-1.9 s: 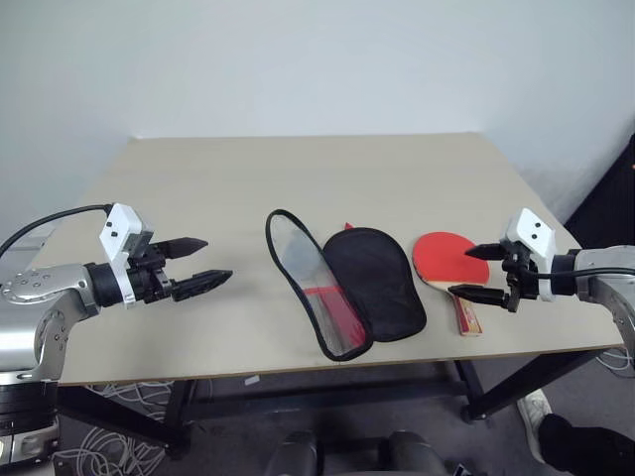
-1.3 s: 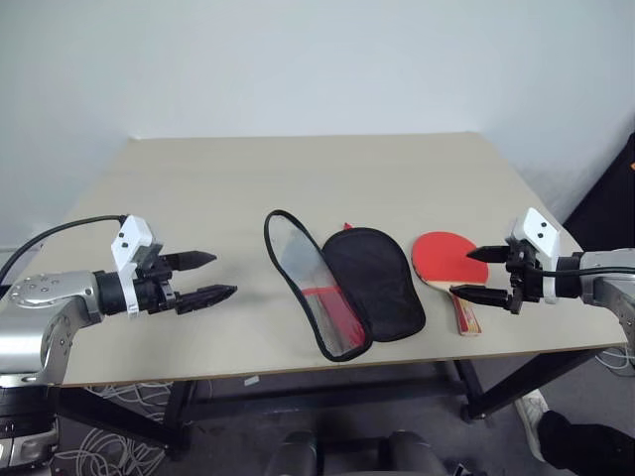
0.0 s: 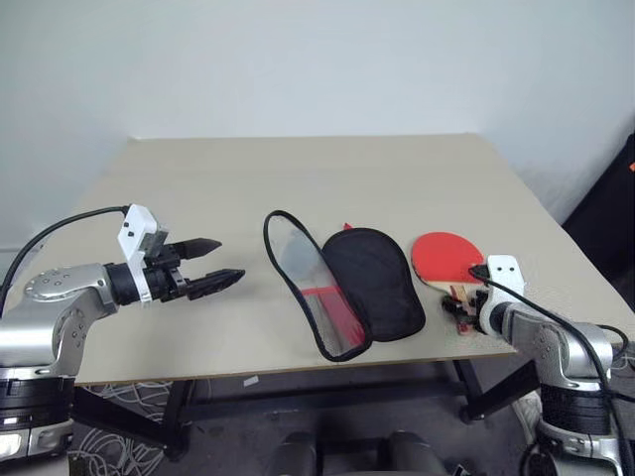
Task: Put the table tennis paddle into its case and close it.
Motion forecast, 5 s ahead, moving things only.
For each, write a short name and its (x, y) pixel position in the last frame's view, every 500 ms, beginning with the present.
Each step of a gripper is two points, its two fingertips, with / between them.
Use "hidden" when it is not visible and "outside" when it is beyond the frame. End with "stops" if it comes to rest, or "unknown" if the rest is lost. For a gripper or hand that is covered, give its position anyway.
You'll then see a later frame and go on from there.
red table tennis paddle: (451, 272) (425, 253) (392, 230) (366, 261) (361, 270) (362, 270) (364, 270) (367, 270) (380, 274) (396, 280) (396, 280)
red and black zippered paddle case: (348, 286) (345, 286) (341, 286) (340, 287) (341, 285) (342, 284) (350, 281) (366, 275) (385, 279) (405, 286) (405, 286)
blue-grey plush zipper charm: (301, 259) (298, 259) (294, 260) (294, 260) (294, 260) (294, 260) (295, 260) (298, 260) (308, 264) (320, 269) (320, 269)
left gripper: (222, 243)/(246, 272) (215, 238)/(241, 267) (207, 231)/(235, 259) (207, 237)/(236, 265) (209, 241)/(236, 268) (250, 262)/(273, 293) (306, 268)/(331, 299) (345, 266)/(367, 295) (372, 258)/(393, 276) (397, 249)/(418, 254) (402, 297)/(424, 291)
right gripper: (470, 292)/(443, 301) (443, 276)/(424, 280) (415, 257)/(398, 262) (392, 287)/(376, 292) (390, 288)/(368, 294) (411, 248)/(384, 263) (439, 209)/(407, 228) (465, 189)/(431, 207) (475, 178)/(439, 195) (480, 170)/(443, 185) (472, 181)/(436, 196)

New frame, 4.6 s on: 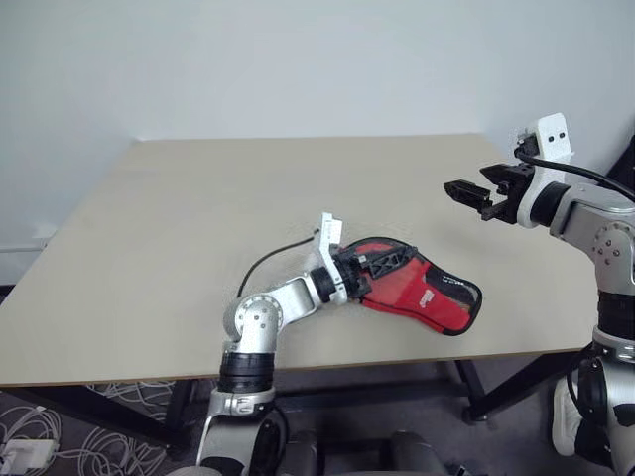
red table tennis paddle: (396, 280) (396, 280) (396, 280) (396, 280) (396, 280) (396, 280) (393, 279) (377, 275) (361, 292) (358, 297) (358, 298)
red and black zippered paddle case: (405, 286) (405, 286) (405, 286) (405, 286) (405, 286) (405, 286) (401, 284) (384, 276) (367, 292) (363, 301) (367, 309)
blue-grey plush zipper charm: (320, 269) (320, 269) (320, 269) (320, 269) (320, 269) (320, 269) (317, 267) (298, 261) (277, 278) stops
left gripper: (396, 254)/(418, 250) (404, 308)/(426, 301) (393, 326)/(416, 312) (353, 243)/(380, 267) (305, 197)/(336, 229) (287, 177)/(321, 212) (264, 158)/(301, 195) (261, 152)/(297, 190) (257, 150)/(293, 189) (266, 163)/(301, 201) (283, 185)/(314, 222)
right gripper: (480, 170)/(443, 185) (469, 183)/(434, 198) (467, 190)/(432, 204) (456, 286)/(437, 322) (458, 302)/(436, 338) (463, 310)/(441, 345) (458, 310)/(438, 333) (432, 306)/(418, 319) (415, 328)/(403, 342) (409, 314)/(396, 334) (411, 277)/(395, 306)

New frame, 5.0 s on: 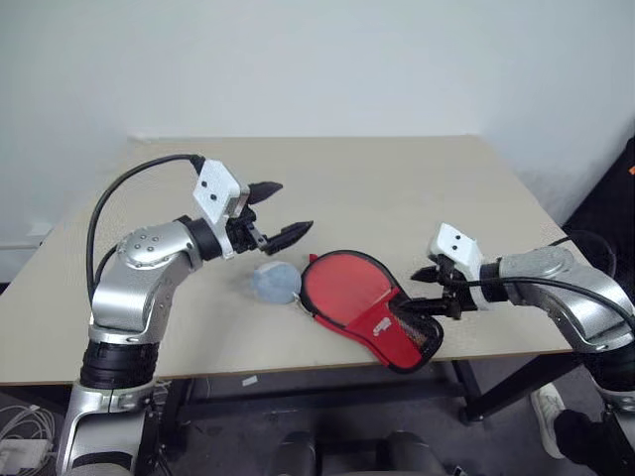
blue-grey plush zipper charm: (276, 283) (276, 283) (274, 283) (274, 283) (276, 283) (284, 286) (285, 288) (277, 283) (270, 278) (262, 270) (263, 260)
left gripper: (283, 185)/(314, 222) (293, 212)/(320, 247) (277, 226)/(307, 256) (255, 247)/(284, 270) (248, 266)/(278, 281) (265, 274)/(294, 287) (271, 279)/(296, 290) (267, 275)/(285, 284) (263, 272)/(275, 278) (257, 264)/(266, 268) (260, 256)/(268, 260)
right gripper: (411, 277)/(395, 306) (413, 279)/(395, 305) (395, 273)/(380, 296) (368, 278)/(358, 291) (350, 281)/(342, 289) (347, 283)/(339, 291) (347, 283)/(339, 291) (346, 283)/(338, 291) (346, 284)/(338, 292) (343, 284)/(335, 292) (335, 280)/(327, 287)

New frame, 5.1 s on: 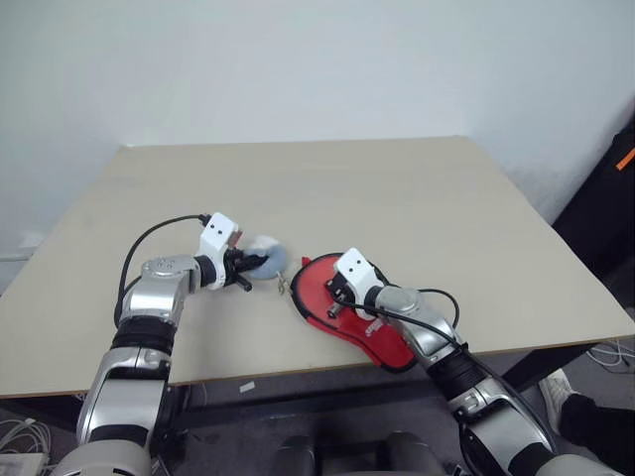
blue-grey plush zipper charm: (263, 258) (277, 230) (305, 216) (337, 218) (368, 237) (375, 253) (368, 256) (362, 255) stops
left gripper: (260, 254)/(269, 258) (275, 227)/(284, 231) (303, 215)/(312, 219) (335, 217)/(344, 221) (362, 236)/(370, 242) (365, 252)/(370, 260) (360, 252)/(364, 265) (361, 243)/(363, 268) (361, 238)/(362, 273) (347, 261)/(352, 280) (351, 289)/(357, 294)
right gripper: (333, 279)/(325, 286) (333, 279)/(325, 286) (335, 281)/(327, 288) (337, 282)/(329, 289) (338, 283)/(330, 290) (338, 284)/(330, 291) (337, 285)/(329, 292) (359, 289)/(350, 296) (389, 281)/(377, 294) (387, 231)/(369, 261) (353, 242)/(340, 263)

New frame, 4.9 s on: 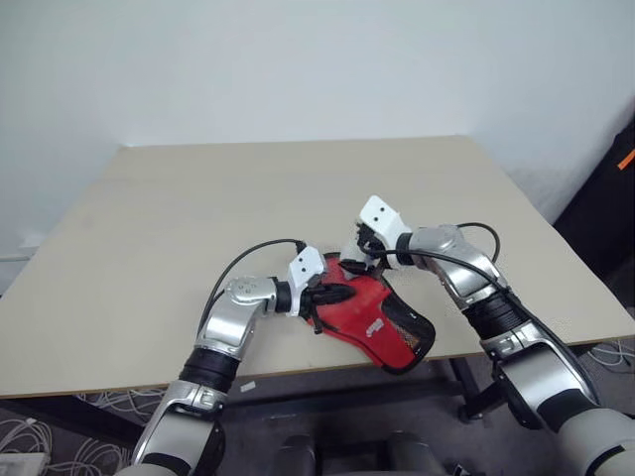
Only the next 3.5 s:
red table tennis paddle: (352, 299) (352, 299) (352, 299) (352, 299) (357, 300) (370, 302) stops
red and black zippered paddle case: (361, 311) (361, 311) (361, 311) (361, 311) (366, 312) (378, 313) stops
blue-grey plush zipper charm: (358, 257) (362, 254) (378, 244) (391, 243) (418, 263) (452, 298) (476, 330) (453, 338)
left gripper: (350, 287)/(356, 292) (354, 300)/(360, 305) (353, 290)/(359, 295) (353, 289)/(359, 293) stops
right gripper: (352, 241)/(338, 264) (355, 248)/(348, 260) (368, 236)/(364, 244) (382, 232)/(378, 241) (419, 253)/(413, 261) (452, 290)/(446, 299) (476, 319)/(469, 331) (452, 312)/(440, 348)

